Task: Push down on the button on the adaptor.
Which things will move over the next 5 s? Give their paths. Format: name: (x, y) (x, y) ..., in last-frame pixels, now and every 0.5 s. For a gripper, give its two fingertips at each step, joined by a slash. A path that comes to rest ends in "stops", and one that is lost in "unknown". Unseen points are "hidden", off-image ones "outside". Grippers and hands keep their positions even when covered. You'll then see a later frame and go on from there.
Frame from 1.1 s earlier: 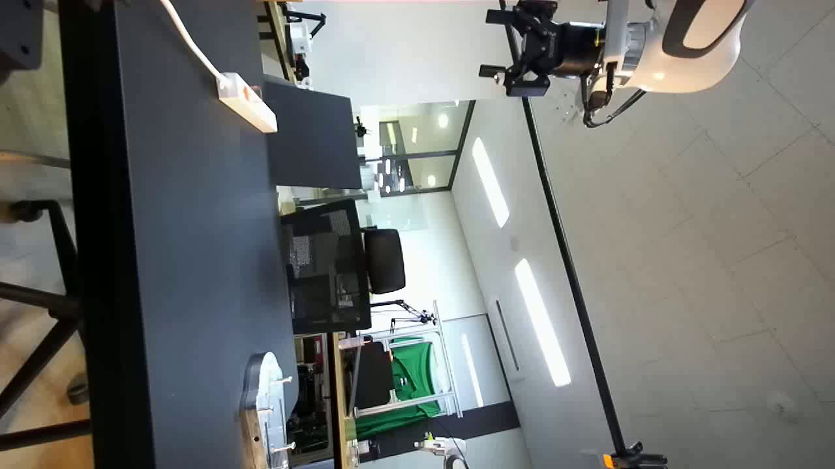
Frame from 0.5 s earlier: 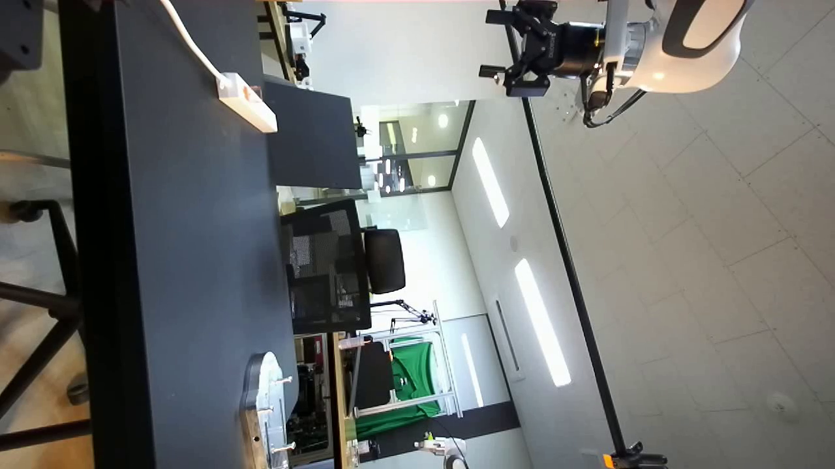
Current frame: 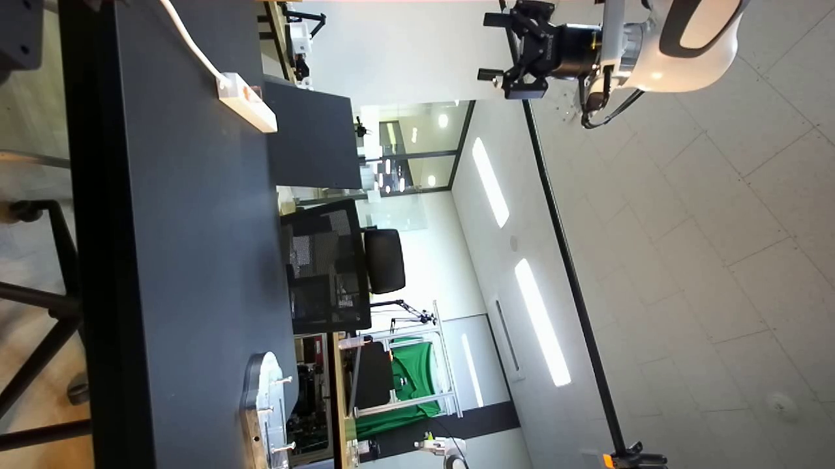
black two-finger gripper: (485, 20)/(479, 74) (416, 51)/(419, 97) (395, 61)/(398, 97) (378, 70)/(381, 96) (361, 78)/(363, 94) (345, 80)/(346, 91) (329, 81)/(329, 88) (306, 83)/(306, 87) (273, 85)/(274, 89) (253, 84)/(254, 88) (245, 81)/(245, 85)

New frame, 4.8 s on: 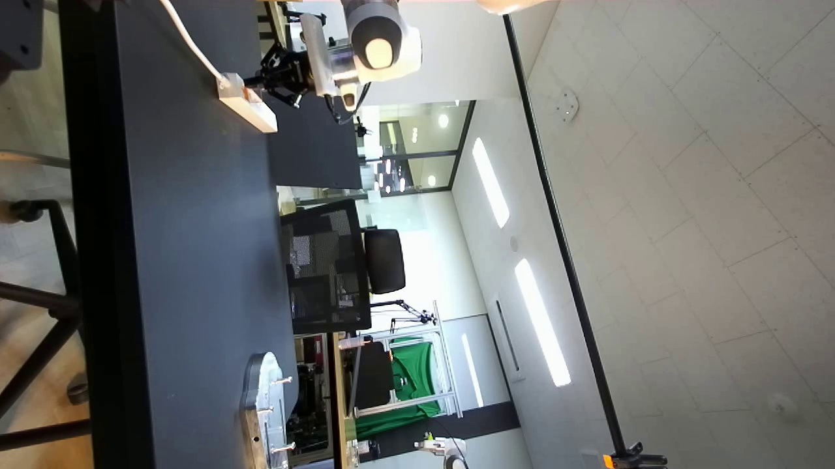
black two-finger gripper: (244, 81)/(245, 85) (245, 82)/(245, 86) (244, 81)/(244, 85) (244, 85)/(244, 89) (244, 89)/(244, 93) (244, 91)/(244, 95) (244, 93)/(244, 97) (246, 95)/(245, 99) (251, 97)/(250, 101) (280, 97)/(279, 101) (292, 86)/(291, 90)

